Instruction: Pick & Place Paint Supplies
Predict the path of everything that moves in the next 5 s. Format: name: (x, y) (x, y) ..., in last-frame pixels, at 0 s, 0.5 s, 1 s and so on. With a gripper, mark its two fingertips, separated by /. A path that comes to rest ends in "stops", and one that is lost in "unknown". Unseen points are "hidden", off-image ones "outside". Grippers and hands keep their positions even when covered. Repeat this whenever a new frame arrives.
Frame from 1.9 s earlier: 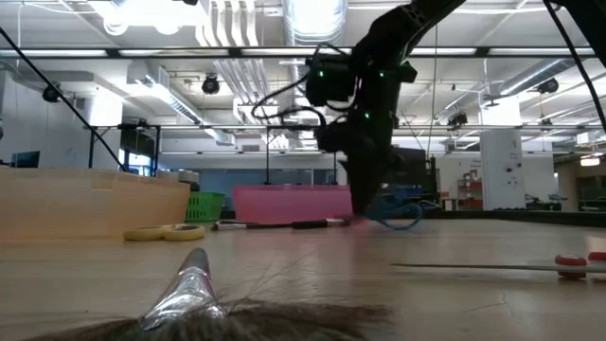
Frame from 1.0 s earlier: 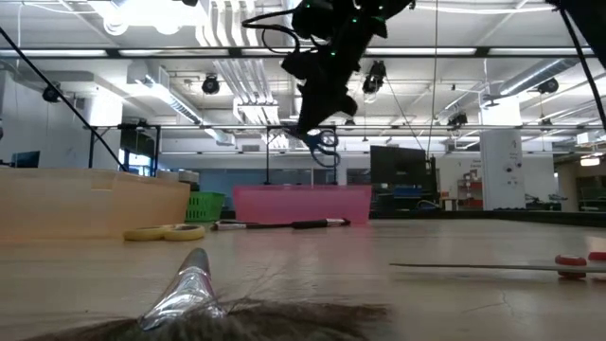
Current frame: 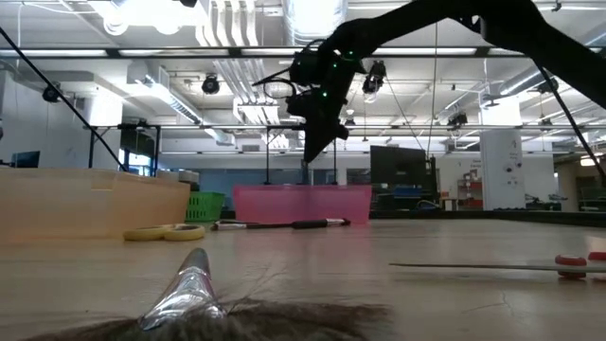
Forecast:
red scissors: (561, 266) (561, 266) (561, 266) (561, 266) (561, 266) (561, 266) (561, 266) (561, 266) (557, 267) (547, 265) (535, 262)
robot's right gripper: (306, 161)/(307, 161) (312, 131)/(320, 133) (326, 76)/(333, 89) (404, 73)/(410, 97) (542, 60)/(507, 106) outside outside outside outside outside/(601, 269) outside

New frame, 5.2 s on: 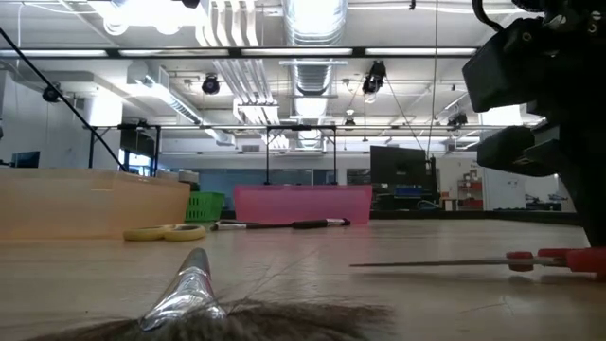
red scissors: (530, 260) (449, 212) (368, 163) (319, 162) (312, 180) hidden hidden hidden hidden hidden hidden
robot's left gripper: outside outside outside outside outside outside outside (185, 13)/outside (211, 113)/(229, 106) (191, 199)/(209, 195) (206, 214)/(222, 209)
robot's right gripper: outside (442, 185)/(441, 185) (348, 143)/(348, 143) (328, 160)/(328, 160) (326, 183)/(326, 183) (332, 187)/(332, 187) (317, 137)/(319, 140) (324, 107)/(328, 113) (341, 108)/(346, 116) (353, 78)/(358, 87) (352, 73)/(357, 83)

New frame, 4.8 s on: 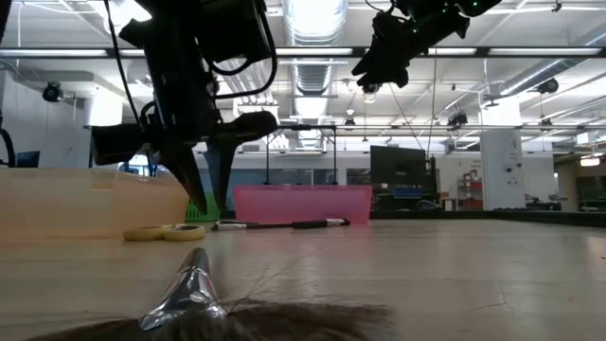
yellow scissors: (166, 232) (166, 232) (166, 232) (166, 232) (167, 233) (169, 232) (216, 196) (272, 131) (266, 140) (275, 169) (280, 177)
orange plastic bin: (91, 204) (91, 204) (91, 204) (91, 204) (87, 192) (80, 194) (86, 204) stops
robot's left gripper: (206, 213)/(221, 209) (203, 214)/(219, 210) (196, 216)/(212, 213) (195, 224)/(210, 221) (194, 241)/(207, 239) (203, 236)/(205, 236) (242, 193)/(244, 192) (296, 120)/(298, 119) (260, 142)/(261, 142) (265, 176)/(265, 176) (277, 172)/(276, 175)
robot's right gripper: (351, 73)/(356, 83) (353, 72)/(357, 82) (352, 71)/(356, 81) (353, 72)/(356, 82) (353, 74)/(356, 84) (354, 76)/(357, 86) (354, 77)/(357, 87) (356, 70)/(359, 81) (362, 50)/(367, 64) (367, 32)/(373, 49) (365, 24)/(372, 42)

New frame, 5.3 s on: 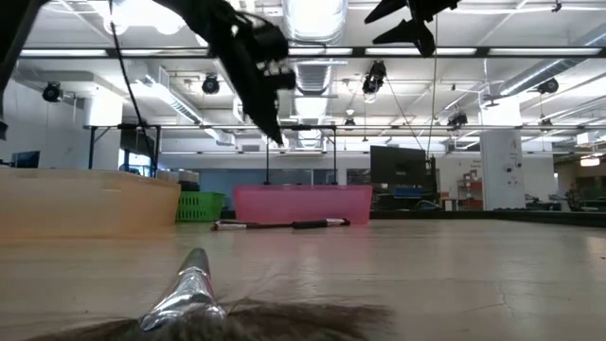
thin black paintbrush: (258, 226) (258, 226) (258, 226) (258, 226) (258, 226) (258, 226) (258, 226) (258, 226) (258, 226) (261, 221) (266, 193)
robot's left gripper: (282, 143)/(283, 144) (230, 150)/(227, 145) (173, 185)/(173, 185) (144, 193)/(144, 192) (118, 189)/(118, 189) (186, 170)/(185, 169) (239, 183)/(240, 176) (222, 214)/(223, 212) (205, 228)/(206, 226) (217, 228)/(220, 227) (203, 235)/(204, 235)
robot's right gripper: (364, 23)/(371, 41) (361, 17)/(368, 36) (361, 16)/(368, 35) (361, 16)/(367, 35) (361, 16)/(367, 35) (361, 16)/(367, 35) (361, 17)/(368, 35) (370, 13)/(376, 32) stops

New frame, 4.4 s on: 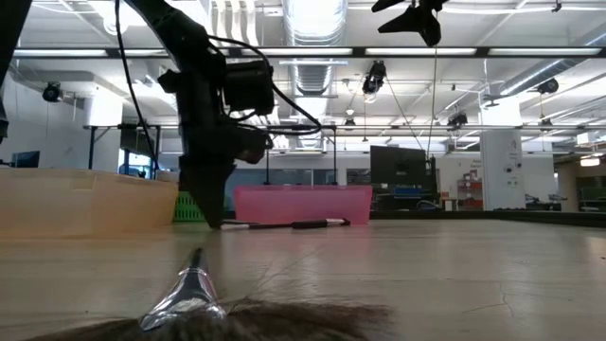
thin black paintbrush: (260, 226) (265, 199) (270, 171) (181, 145) (112, 162) hidden hidden hidden hidden hidden hidden
robot's left gripper: (215, 227)/(217, 226) (204, 239)/(204, 239) (229, 179)/(229, 179) (146, 140)/(146, 140) (77, 146)/(77, 145) (81, 152)/(100, 146) (184, 171)/(195, 166) (208, 213)/(217, 211) (205, 222)/(215, 220) (209, 223)/(219, 221) (208, 230)/(218, 228)
robot's right gripper: (371, 11)/(377, 30) (371, 12)/(377, 30) (371, 12)/(377, 30) (371, 16)/(377, 34) (367, 24)/(374, 41) (366, 11)/(372, 29) (366, 9)/(372, 28) (372, 2)/(377, 21) (380, 1)/(384, 21) stops

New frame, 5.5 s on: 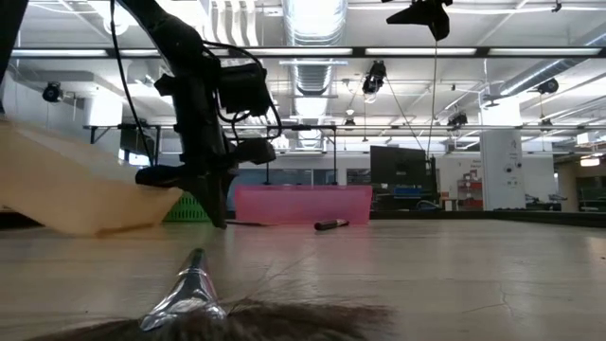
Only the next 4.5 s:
orange plastic bin: (79, 183) (85, 193) (91, 204) stops
robot's left gripper: (219, 226)/(220, 225) (233, 183)/(233, 183) (240, 180)/(252, 174) (283, 161)/(296, 153) (309, 159)/(320, 150) (266, 185)/(278, 179) (255, 193)/(266, 187) (234, 201)/(247, 196) (221, 216)/(234, 212) (220, 217)/(233, 212)
robot's right gripper: (380, 2)/(385, 21) (380, 3)/(385, 22) (380, 3)/(385, 21) (380, 5)/(385, 24) (382, 2)/(387, 20) outside/(385, 16) outside/(384, 9) stops

